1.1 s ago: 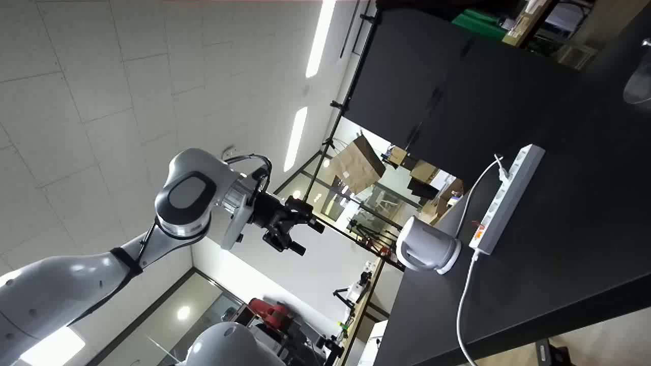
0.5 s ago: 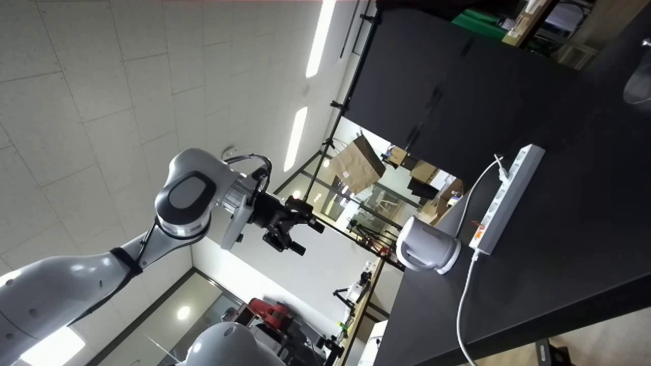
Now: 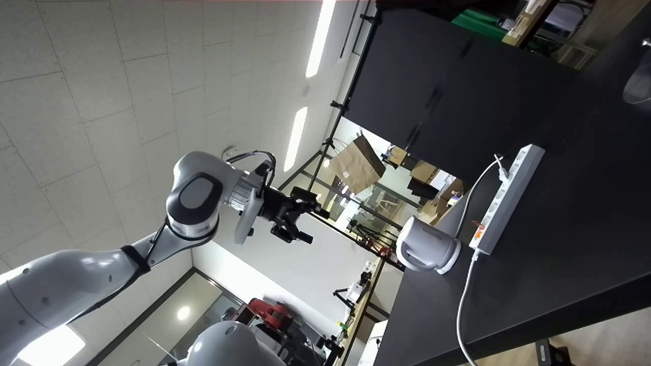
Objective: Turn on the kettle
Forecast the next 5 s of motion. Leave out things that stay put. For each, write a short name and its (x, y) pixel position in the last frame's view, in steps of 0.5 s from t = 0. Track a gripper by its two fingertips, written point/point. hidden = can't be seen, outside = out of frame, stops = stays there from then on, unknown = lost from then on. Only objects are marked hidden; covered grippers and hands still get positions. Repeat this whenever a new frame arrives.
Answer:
gripper: (328, 216)/(312, 239) (353, 214)/(346, 229) (368, 231)/(367, 233) (369, 230)/(368, 232) (371, 233)/(371, 233) (383, 244)/(383, 245) (392, 253)/(392, 254) (396, 253)/(396, 254) stops

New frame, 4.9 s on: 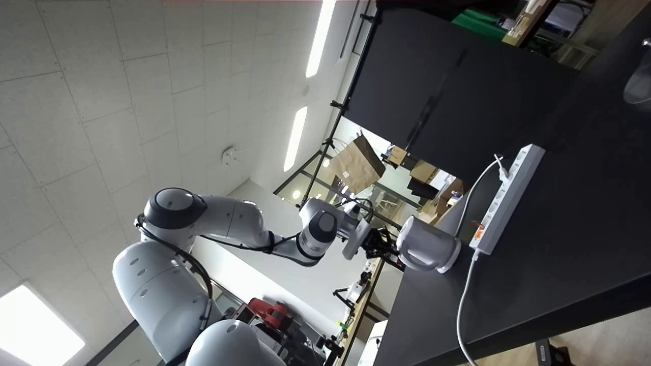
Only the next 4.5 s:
white electric kettle: (428, 246) (428, 246) (429, 242) (430, 238) stops
gripper: (398, 253)/(398, 254) (398, 253)/(398, 253) (400, 248)/(399, 248) (403, 241)/(403, 242) (405, 238)/(405, 238) (404, 238)/(404, 238) (394, 240)/(394, 240) (380, 236)/(380, 236) (378, 235)/(378, 235) (384, 233)/(378, 243)

